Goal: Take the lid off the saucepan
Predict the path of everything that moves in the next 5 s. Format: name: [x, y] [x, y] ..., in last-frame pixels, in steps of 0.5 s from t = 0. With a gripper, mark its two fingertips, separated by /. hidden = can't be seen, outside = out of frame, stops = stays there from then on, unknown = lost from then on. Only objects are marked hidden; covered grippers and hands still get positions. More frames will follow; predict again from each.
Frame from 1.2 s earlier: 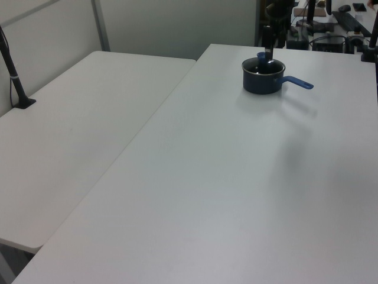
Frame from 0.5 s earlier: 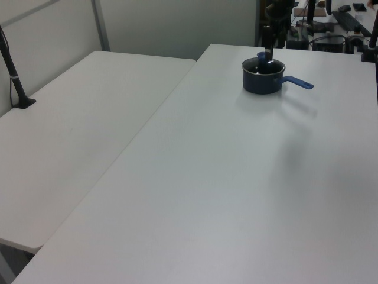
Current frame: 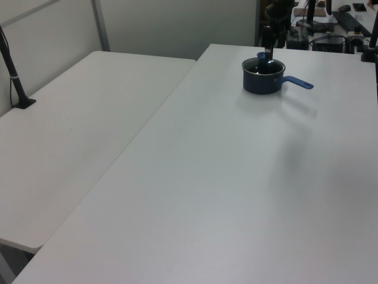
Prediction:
glass lid with blue knob: [263, 65] [263, 65] [263, 65] [263, 65] [263, 65] [263, 65] [263, 65] [263, 65] [264, 65] [260, 59] [254, 68]
gripper: [281, 47]/[269, 59] [281, 47]/[269, 59] [280, 47]/[268, 58] [275, 44]/[261, 54] [271, 46]/[256, 55] [271, 42]/[255, 51] [277, 41]/[260, 47] [275, 51]/[259, 57] [272, 56]/[258, 61] [269, 54]/[258, 57] [254, 57]/[245, 61]

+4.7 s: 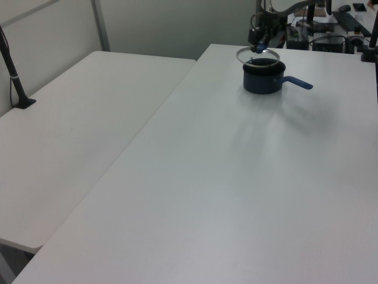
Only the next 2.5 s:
glass lid with blue knob: [258, 56] [252, 75] [274, 119] [275, 131] [273, 135] [273, 135]
gripper: [263, 48]/[253, 51] [258, 67]/[249, 72] [275, 109]/[269, 117] [277, 123]/[272, 132] [276, 111]/[268, 126] [276, 61]/[266, 76]

